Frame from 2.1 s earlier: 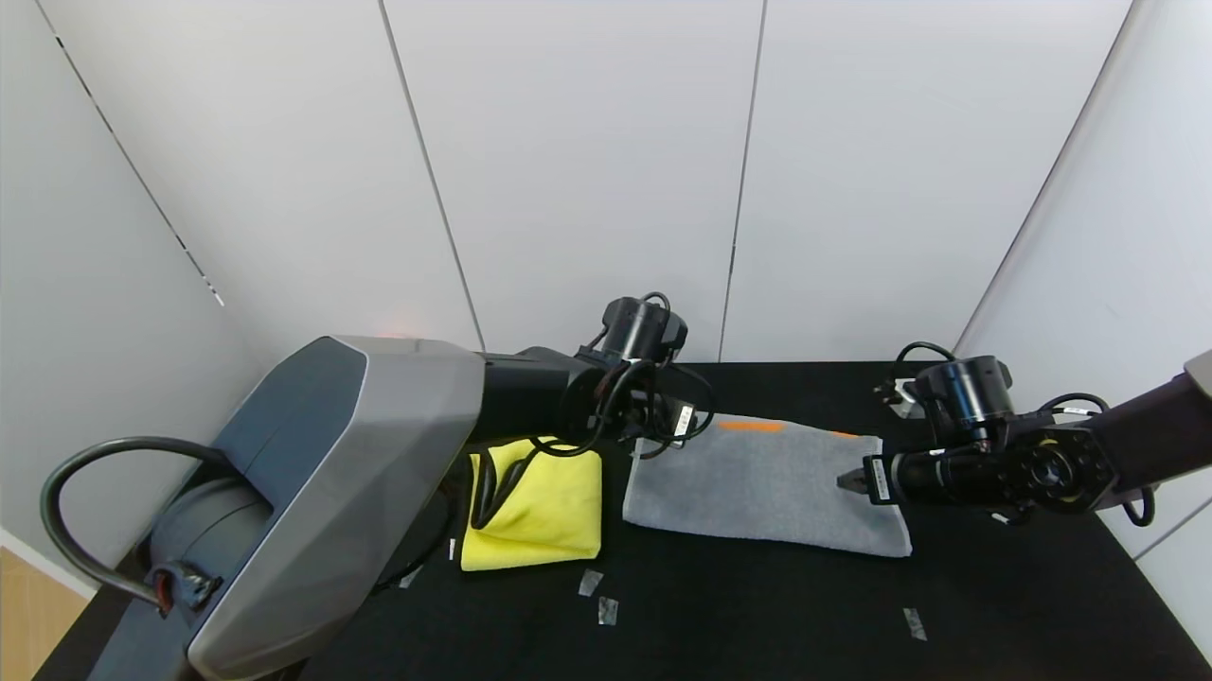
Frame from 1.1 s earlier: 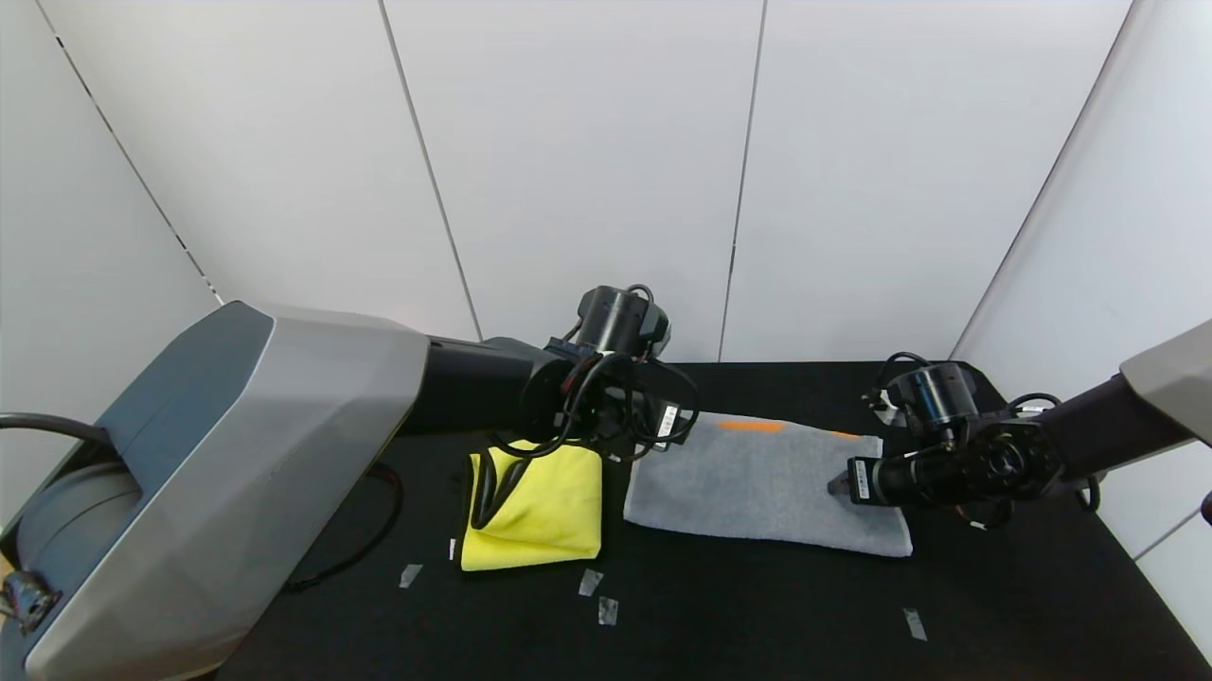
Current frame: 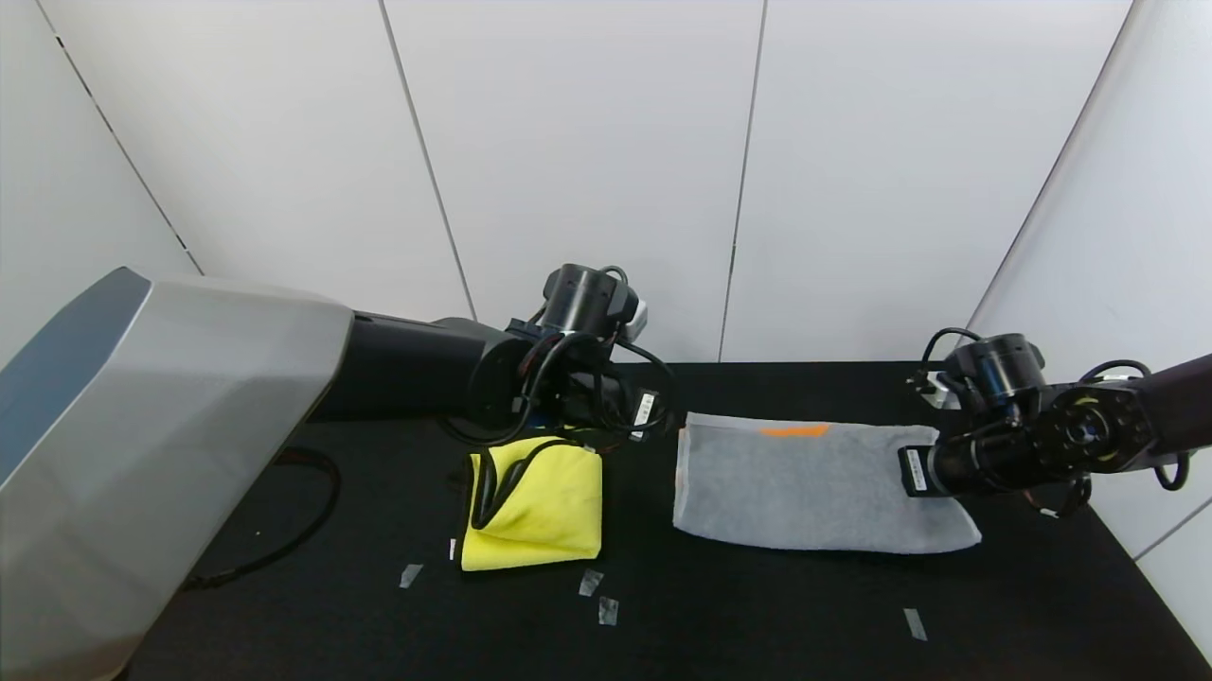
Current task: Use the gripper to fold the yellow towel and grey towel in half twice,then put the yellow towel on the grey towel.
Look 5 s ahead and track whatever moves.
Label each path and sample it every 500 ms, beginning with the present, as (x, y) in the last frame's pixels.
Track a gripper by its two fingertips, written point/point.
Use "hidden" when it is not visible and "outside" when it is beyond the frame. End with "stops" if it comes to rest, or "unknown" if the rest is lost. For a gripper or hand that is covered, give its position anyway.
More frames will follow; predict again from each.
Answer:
grey towel with orange trim: (818, 486) (831, 482) (807, 479) (775, 482) (765, 484) stops
robot's left gripper: (591, 391)/(664, 416) (578, 389)/(653, 416) (564, 394)/(641, 424) (558, 404)/(635, 434) (556, 409)/(633, 440) (576, 411)/(654, 444) (615, 424)/(693, 460) (669, 496)/(750, 515) (679, 508)/(758, 513) (690, 511)/(767, 503) (690, 516)/(764, 505)
robot's right gripper: (913, 483)/(919, 483) (928, 461)/(934, 461) (842, 455)/(848, 454) (766, 453)/(772, 452) (724, 471)/(762, 470) (726, 457)/(783, 458) (761, 456)/(825, 458) (796, 477)/(862, 484) (801, 478)/(866, 491) (794, 480)/(858, 499) (787, 476)/(850, 497)

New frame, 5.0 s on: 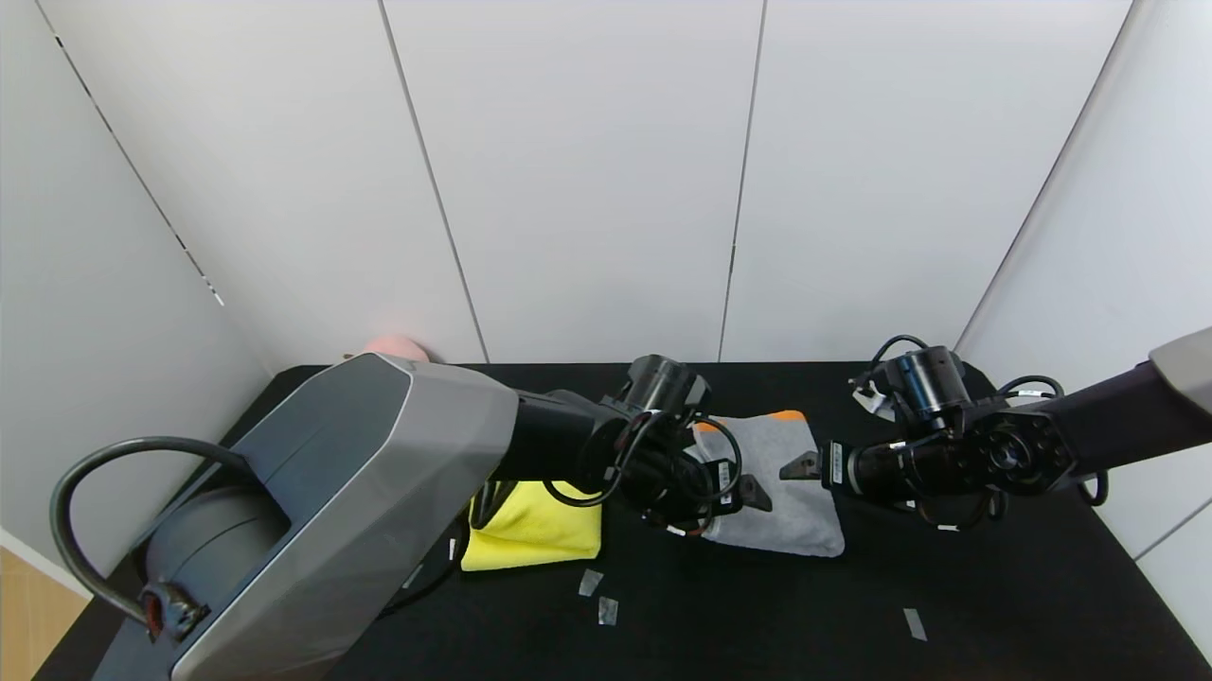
grey towel with orange trim: (763, 484) (763, 484) (765, 484) (765, 483) (765, 469) (761, 443) (720, 424) (642, 411) (590, 414) (538, 418) (523, 439)
robot's left gripper: (690, 516)/(764, 505) (690, 514)/(762, 499) (714, 512)/(744, 506) (725, 510)/(732, 509) (726, 492)/(732, 490) (715, 458)/(722, 457) (666, 420)/(673, 419) (585, 410)/(592, 410) (518, 412)/(525, 412) (487, 416)/(494, 417) (482, 441)/(488, 442)
robot's right gripper: (787, 476)/(850, 497) (789, 480)/(832, 495) (807, 491)/(811, 493) (807, 487)/(811, 488) (812, 471)/(816, 472) (805, 438)/(809, 439) (752, 416)/(756, 417) (688, 408)/(693, 409) (621, 423)/(626, 423) (591, 420)/(595, 420) (569, 446)/(574, 446)

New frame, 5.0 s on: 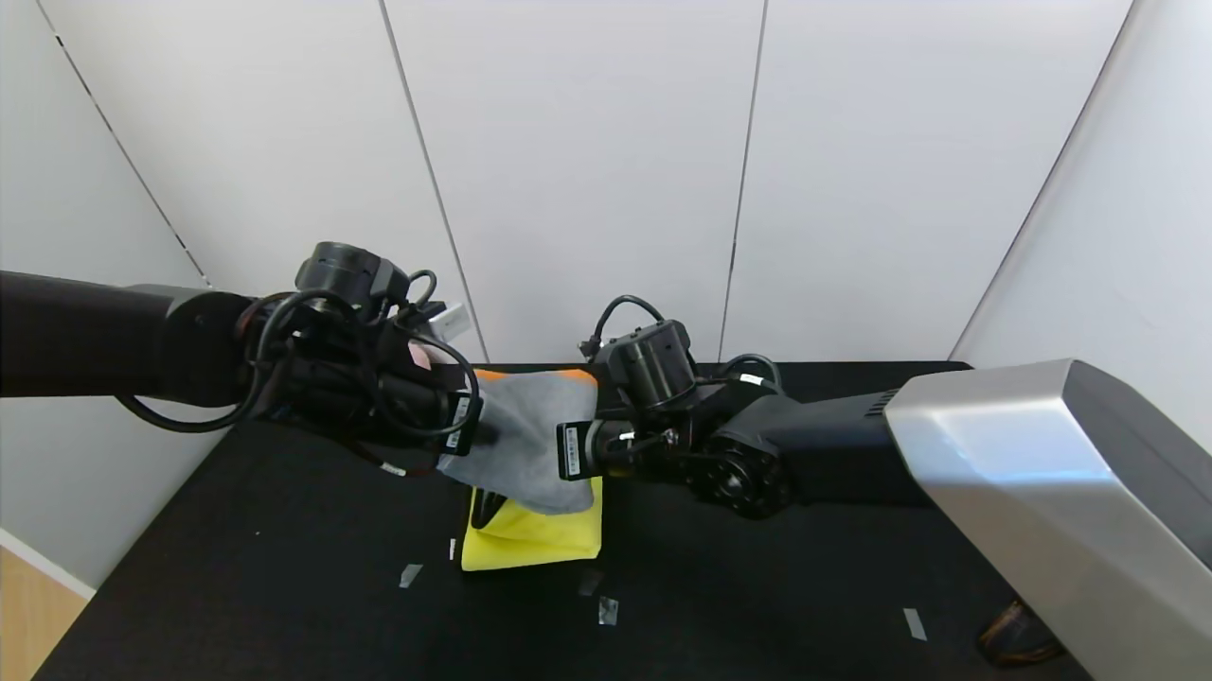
grey towel with orange trim: (523, 439) (525, 464) (528, 475) stops
robot's left gripper: (482, 441)/(488, 442) (482, 480)/(489, 481) (466, 489)/(502, 495) (450, 487)/(508, 496) (414, 480)/(485, 492) (360, 486)/(442, 500) (273, 503)/(371, 526) (109, 587)/(230, 635) outside outside outside
robot's right gripper: (569, 446)/(574, 446) (572, 464)/(576, 464) (560, 479)/(595, 473) (552, 483)/(610, 473) (564, 484)/(632, 472) (622, 489)/(696, 472) (738, 503)/(822, 481) (918, 548)/(1008, 510) (1104, 617)/(1198, 570) outside (1052, 526)/outside

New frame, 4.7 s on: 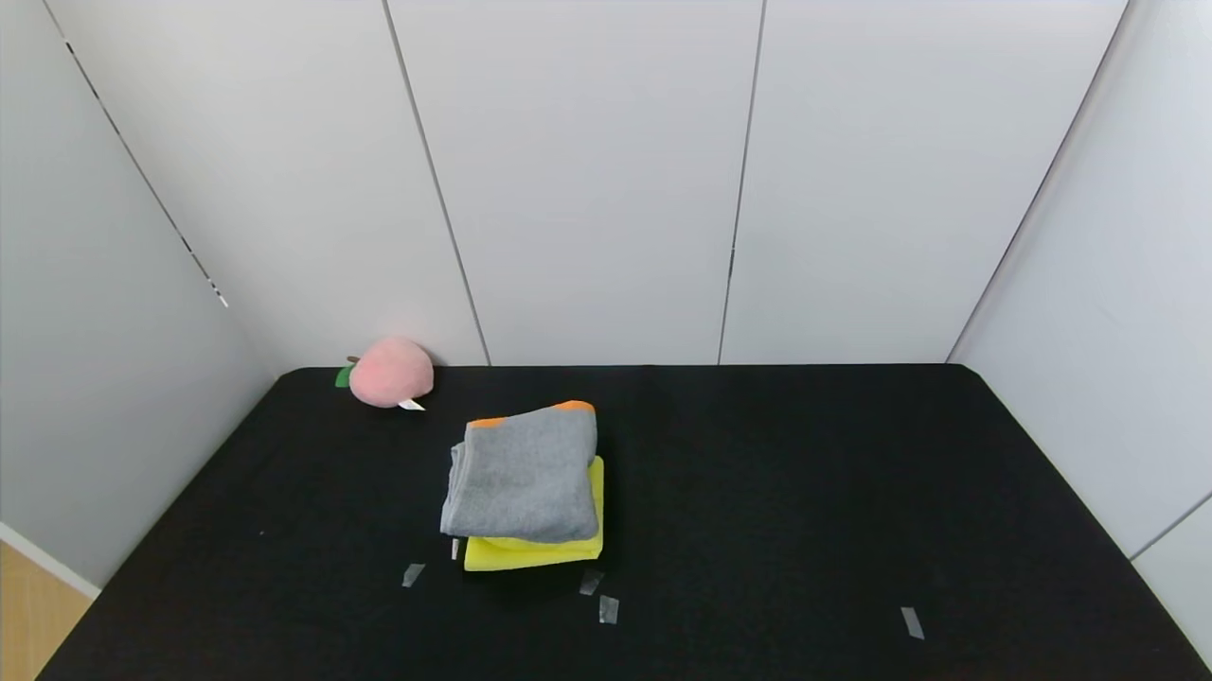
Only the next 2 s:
robot's right gripper: outside/(1082, 453) outside outside outside outside

